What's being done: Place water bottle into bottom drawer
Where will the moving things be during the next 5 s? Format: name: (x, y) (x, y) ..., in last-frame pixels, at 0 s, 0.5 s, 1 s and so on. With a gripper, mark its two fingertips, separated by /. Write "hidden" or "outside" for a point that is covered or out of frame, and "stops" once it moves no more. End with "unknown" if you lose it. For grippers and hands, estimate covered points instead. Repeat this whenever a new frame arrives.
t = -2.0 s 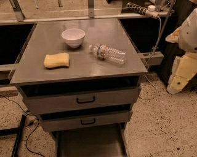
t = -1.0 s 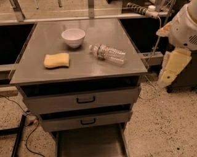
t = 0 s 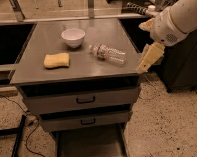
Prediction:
robot gripper with yellow fingers: (139, 26)/(138, 71) (136, 26)/(134, 70) (130, 27)/(126, 68) (124, 29)/(119, 67) (122, 31)/(116, 66) (119, 33)/(112, 66) (118, 35)/(110, 67) (117, 37)/(110, 67) (115, 41)/(109, 66) (112, 47)/(109, 61) (112, 47)/(109, 59)

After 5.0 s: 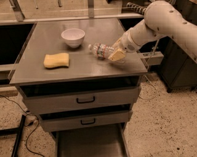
clear plastic water bottle: (107, 53) (108, 53) (109, 52) (111, 52) (118, 55) (124, 63) (127, 74) (124, 80) (120, 89) (114, 101) (110, 110)
robot gripper with yellow fingers: (112, 47)/(109, 59) (112, 47)/(109, 58) (113, 47)/(110, 58) (116, 46)/(113, 58) (123, 49)/(120, 62) (130, 56)/(127, 71) (133, 67)/(130, 83) (131, 73)/(129, 90) (126, 83)/(124, 99) (120, 95)/(118, 110) (115, 105)/(113, 120)

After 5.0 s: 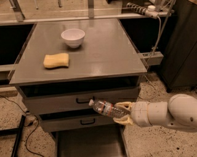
clear plastic water bottle: (110, 110) (110, 116) (110, 119) (111, 121) (110, 125) (109, 128) (110, 133) (109, 137) (109, 138) (108, 138) (107, 138)
robot gripper with yellow fingers: (115, 105)/(113, 120) (114, 111)/(113, 124) (115, 114)/(113, 126) (115, 116)/(114, 128) (114, 120)/(113, 132) (112, 123)/(112, 135) (113, 128)/(113, 139) (112, 131)/(112, 142) (111, 132)/(112, 144) (111, 133)/(111, 144) (110, 134)/(110, 144)

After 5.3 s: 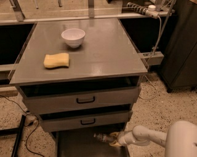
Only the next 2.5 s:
clear plastic water bottle: (106, 139) (104, 140) (100, 142) (98, 143) (98, 144) (98, 144)
robot gripper with yellow fingers: (110, 134)/(109, 144) (107, 136)/(107, 145) (103, 138)/(103, 148) (102, 139)/(101, 148) (101, 140)/(100, 150) (101, 140)/(101, 151)

